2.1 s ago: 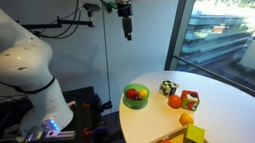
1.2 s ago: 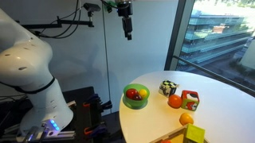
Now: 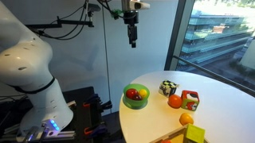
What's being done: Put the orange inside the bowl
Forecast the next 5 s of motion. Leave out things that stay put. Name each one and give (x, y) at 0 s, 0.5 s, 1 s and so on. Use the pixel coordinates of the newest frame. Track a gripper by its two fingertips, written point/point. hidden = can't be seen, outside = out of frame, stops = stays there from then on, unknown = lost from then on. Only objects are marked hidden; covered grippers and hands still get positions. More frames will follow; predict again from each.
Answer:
gripper: (133, 48)/(131, 45) (138, 53)/(136, 49) (144, 60)/(140, 55) (148, 66)/(143, 60) (148, 66)/(143, 60) (148, 67)/(143, 61) (152, 71)/(147, 64) (161, 79)/(155, 71) (167, 89)/(160, 80) (171, 98)/(164, 89) (178, 107)/(170, 97)

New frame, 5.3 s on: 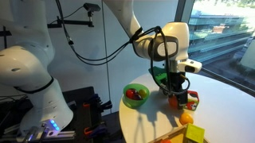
gripper: (180, 109)/(171, 98) (180, 109)/(171, 98) (180, 112)/(171, 101) (180, 117)/(172, 105) (187, 120)/(178, 108) (190, 123)/(181, 110) (192, 123)/(183, 110) (192, 124)/(183, 111) (192, 123)/(183, 110) (191, 121)/(182, 108) (190, 120)/(181, 107)

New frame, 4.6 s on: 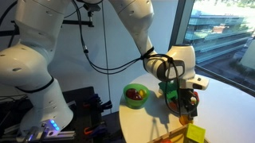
small yellow-orange fruit: (186, 120) (186, 119) (186, 118) (185, 117) (185, 114) (185, 110) (183, 105) (178, 98) (175, 91) (172, 87) (171, 87)
gripper: (190, 120)/(182, 108) (190, 120)/(181, 108) (188, 121)/(180, 109) (188, 123)/(182, 114) (190, 122)/(184, 113) (190, 118)/(183, 109) (185, 112)/(177, 102) (181, 105)/(173, 95) (179, 96)/(171, 88) (175, 92)/(168, 85) (175, 92)/(167, 85)

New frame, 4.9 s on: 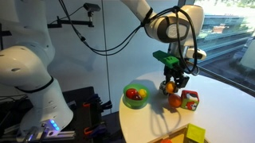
small yellow-orange fruit: (171, 87) (170, 87) (165, 83) (156, 78) (146, 78) (139, 80) (135, 83) (136, 85) stops
gripper: (175, 92)/(167, 85) (174, 92)/(167, 85) (169, 87)/(162, 81) (159, 82)/(152, 77) (149, 82)/(142, 76) (141, 84)/(134, 79) (138, 87)/(130, 81) (139, 88)/(129, 80) (140, 86)/(130, 79) (142, 83)/(131, 75) (146, 81)/(135, 73)

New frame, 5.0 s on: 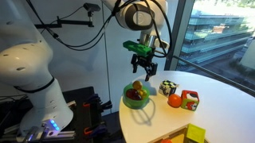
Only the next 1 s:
gripper: (146, 81)/(135, 73) (146, 78)/(135, 70) (144, 75)/(132, 67)

